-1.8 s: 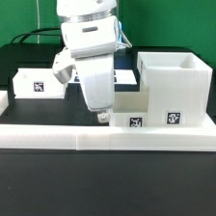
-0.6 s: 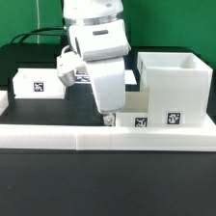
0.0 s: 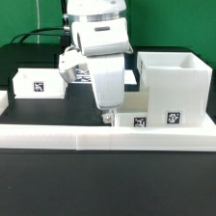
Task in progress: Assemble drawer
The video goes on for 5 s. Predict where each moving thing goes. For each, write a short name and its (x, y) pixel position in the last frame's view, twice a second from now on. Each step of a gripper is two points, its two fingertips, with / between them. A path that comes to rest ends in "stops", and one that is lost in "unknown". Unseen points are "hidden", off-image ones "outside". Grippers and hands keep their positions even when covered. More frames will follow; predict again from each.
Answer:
white drawer with knob: (136, 112) (138, 112) (137, 112) (138, 112) (147, 113) (159, 112) stops
gripper: (107, 120)/(102, 104) (108, 122)/(103, 107) (104, 122)/(99, 106) (109, 120)/(105, 104) (118, 121)/(116, 104) (135, 121)/(130, 104) (127, 120)/(122, 102) (111, 114)/(107, 97) (104, 91)/(105, 87) (98, 92)/(103, 87) (67, 73)/(91, 71)

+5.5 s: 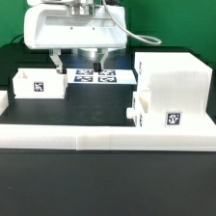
white drawer with knob: (40, 83) (40, 83) (40, 83) (40, 83) (40, 83) (40, 83) (43, 83) (46, 82) (52, 75) (64, 74) (77, 80)
gripper: (64, 74)/(95, 72) (52, 73)/(83, 73) (40, 72)/(71, 72) (40, 77)/(69, 77) (50, 84)/(78, 83) (50, 85)/(76, 84) (62, 85)/(64, 85) (62, 85)/(64, 85) (72, 70)/(74, 70) (70, 72)/(72, 72) (76, 75)/(77, 74)

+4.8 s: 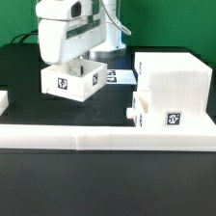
white drawer with knob: (74, 79) (82, 81) (88, 82) (92, 84) (96, 85) (100, 86) (105, 89) (109, 92) (115, 92) stops
gripper: (77, 74)/(78, 73) (76, 76)/(76, 75) (80, 77)/(80, 76) (81, 78)/(81, 77) (85, 80)/(85, 79) (92, 81)/(92, 81) (97, 86)/(97, 85) (100, 87)/(100, 87) (103, 87)/(103, 86) stops

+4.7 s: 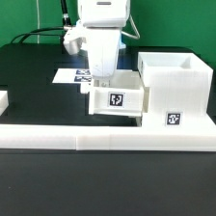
white drawer with knob: (115, 93) (114, 92) (114, 92) (115, 91) (117, 90) (118, 90) (116, 91) (119, 91) (119, 91) (120, 91) (122, 91)
gripper: (103, 87)/(103, 86) (102, 87)/(102, 87) (103, 87)/(103, 86) (103, 88)/(103, 87) (104, 85)/(104, 84) (107, 85)/(107, 85) (106, 87)/(106, 87) (106, 88)/(106, 87) (109, 89)/(109, 88) stops

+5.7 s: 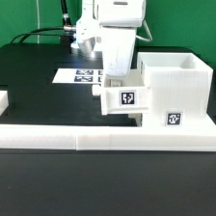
white drawer housing: (174, 90) (174, 91) (174, 91) (174, 91) (174, 92) (175, 92) (175, 92) (175, 92) (174, 92) (172, 91) (170, 90)
white drawer with knob: (161, 113) (162, 113) (162, 114) (161, 114) (161, 114) (161, 114) (162, 114) (162, 114) (161, 114) (159, 113) (157, 111)
white drawer with knob: (127, 91) (127, 92) (127, 92) (127, 92) (127, 92) (127, 92) (129, 92) (148, 92) (157, 92) (155, 91) (153, 90)
gripper: (115, 88)/(115, 87) (117, 89)/(117, 88) (117, 90)/(118, 85) (117, 79)/(118, 69) (84, 56)/(85, 47) (73, 74)/(75, 62) (90, 91)/(93, 78) (111, 92)/(116, 78) (119, 91)/(123, 76) (113, 91)/(118, 75) (114, 94)/(119, 79)

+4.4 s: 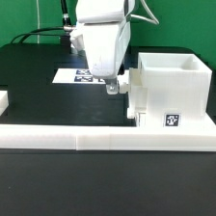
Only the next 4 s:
white drawer housing: (173, 92) (169, 90) (172, 90) (175, 89) (173, 91) (175, 91) (174, 92) stops
white drawer with knob: (156, 92) (153, 90) (155, 89) (159, 88) (156, 91) (159, 90) (157, 91) stops
gripper: (113, 91)/(118, 75) (115, 93)/(119, 78) (122, 96)/(126, 81) (125, 96)/(129, 80) (123, 96)/(125, 80) (128, 93)/(126, 77) (124, 96)/(123, 79) (99, 91)/(99, 74) (102, 86)/(102, 70)

